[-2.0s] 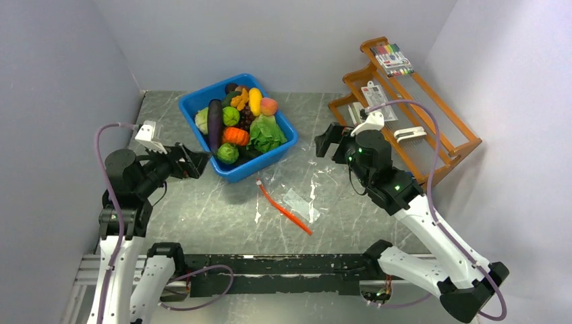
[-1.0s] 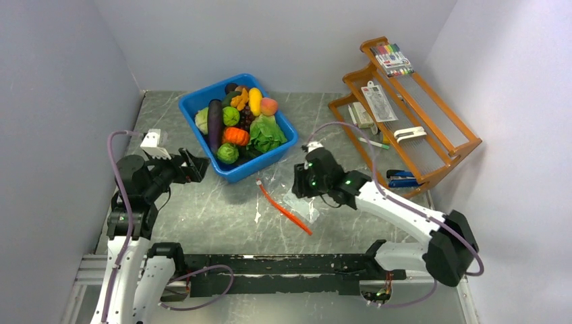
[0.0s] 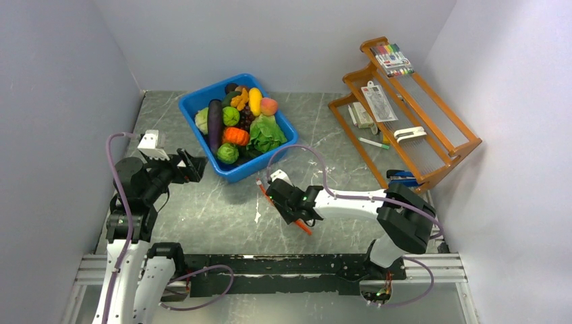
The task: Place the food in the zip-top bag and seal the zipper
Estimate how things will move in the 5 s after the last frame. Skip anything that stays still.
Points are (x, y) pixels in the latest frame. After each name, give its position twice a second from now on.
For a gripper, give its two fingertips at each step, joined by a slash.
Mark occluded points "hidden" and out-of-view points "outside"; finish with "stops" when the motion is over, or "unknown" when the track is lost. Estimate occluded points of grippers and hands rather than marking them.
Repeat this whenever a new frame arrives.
clear zip-top bag with orange zipper: (302, 188) (303, 187) (304, 184) (302, 182) (286, 183) (273, 168) (259, 164) (248, 172) (242, 179) (235, 183) (232, 185)
robot's left gripper: (181, 156)/(206, 157) (181, 156)/(206, 157) (181, 155)/(206, 157) (197, 161)/(217, 161) (203, 158)/(220, 161) (212, 158)/(224, 166) (217, 164)/(226, 164) (221, 170)/(230, 167) (222, 170)/(227, 169) (223, 176)/(224, 175) (208, 166)/(210, 166)
robot's right gripper: (287, 215)/(295, 209) (289, 211)/(292, 209) (291, 203)/(291, 203) (291, 189)/(292, 189) (287, 171)/(287, 170) (266, 156)/(266, 156) (247, 162)/(248, 162) (237, 171)/(237, 170) (231, 177)/(231, 176) (231, 178)/(232, 177) (256, 190)/(256, 189)

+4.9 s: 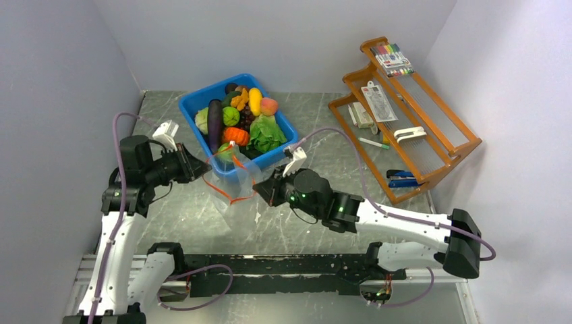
clear zip-top bag with orange zipper: (232, 184) (230, 187) (231, 194) (229, 197) (224, 196) (223, 196) stops
pink-orange peach: (268, 106) (268, 106) (268, 106) hidden hidden hidden hidden hidden (258, 136) (229, 159) (221, 166)
robot's right gripper: (254, 186)/(254, 186) (246, 190)/(255, 186) (246, 143)/(265, 136) (261, 118)/(285, 110) (256, 111)/(278, 101) (261, 113)/(275, 106) (264, 111)/(277, 104) (271, 111)/(286, 105) (255, 143)/(269, 136) (226, 167)/(237, 158) (218, 174)/(229, 165)

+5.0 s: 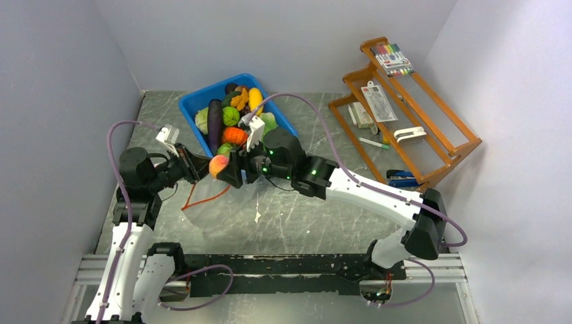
pink-orange peach: (221, 166) (228, 172) (224, 186) (223, 206) stops
robot's right gripper: (219, 175)/(230, 165) (231, 181)/(243, 173) (226, 184)/(241, 173) (225, 177)/(240, 165) (241, 136)/(258, 127) (257, 130)/(272, 126) (255, 115)/(272, 112) (244, 134)/(258, 122) (235, 139)/(245, 120) (230, 141)/(239, 121) (231, 140)/(237, 127)

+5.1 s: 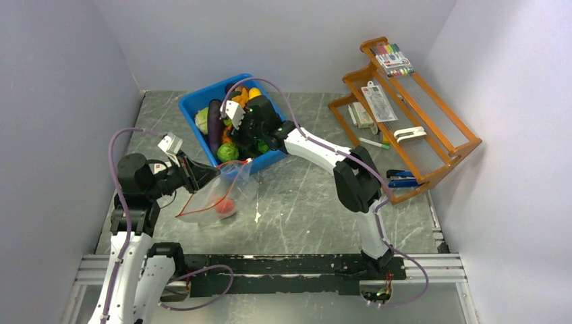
clear zip-top bag with orange zipper: (219, 194) (219, 194) (220, 193) (225, 188) (227, 183) (222, 186) (222, 188) (222, 189) stops
pink-orange peach: (224, 208) (224, 208) (225, 207) (231, 204) (237, 200) stops
small orange pumpkin: (235, 136) (238, 130) (246, 122) (259, 118) (259, 134) (231, 172) (229, 176) (227, 178) (230, 182) (230, 180) (229, 190)
robot's left gripper: (218, 169)/(219, 170) (218, 169)/(219, 170) (218, 169)/(219, 170) (220, 158)/(221, 159) (231, 155)/(232, 155) (231, 160)/(232, 160) (230, 164)/(231, 165) stops
robot's right gripper: (232, 140)/(238, 128) (234, 135)/(240, 122) (241, 130)/(249, 118) (258, 121)/(269, 109) (257, 143)/(265, 128) (230, 183)/(230, 164) (229, 185)/(227, 166) (227, 188)/(224, 169) (232, 192)/(229, 174) (231, 189)/(230, 171) (230, 190)/(230, 168)

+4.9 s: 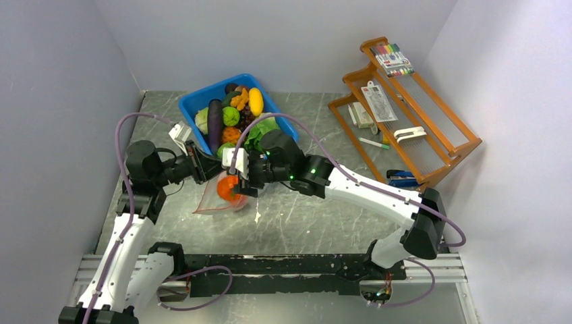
small orange pumpkin: (230, 188) (223, 203) stops
knobbly orange ginger root: (240, 99) (240, 99) (240, 99) (240, 99) (240, 99) (240, 100) (241, 100) (246, 100) (246, 99) (251, 102) (257, 105)
robot's right gripper: (230, 189)/(231, 169) (225, 187)/(228, 165) (235, 135)/(245, 120) (255, 110)/(268, 107) (246, 107)/(259, 104) (249, 98)/(263, 96) (248, 102)/(263, 100) (250, 103)/(262, 101) (250, 102)/(262, 100) (253, 99)/(265, 96) (259, 93)/(272, 88)

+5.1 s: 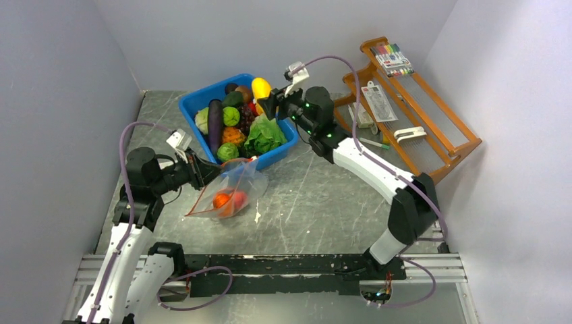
yellow oblong mango: (262, 95) (247, 131) (231, 165) (226, 181) (223, 187) (225, 192) (225, 192) (225, 197) (223, 204) (221, 206) (220, 208)
robot's right gripper: (259, 99)/(272, 93) (243, 142)/(249, 126) (235, 179)/(233, 160) (232, 190)/(225, 174) (230, 194)/(221, 179) (234, 198)/(225, 184) (234, 198)/(224, 183) (235, 198)/(223, 180) (228, 169)/(226, 155) (234, 119)/(243, 112) (231, 107)/(246, 103)

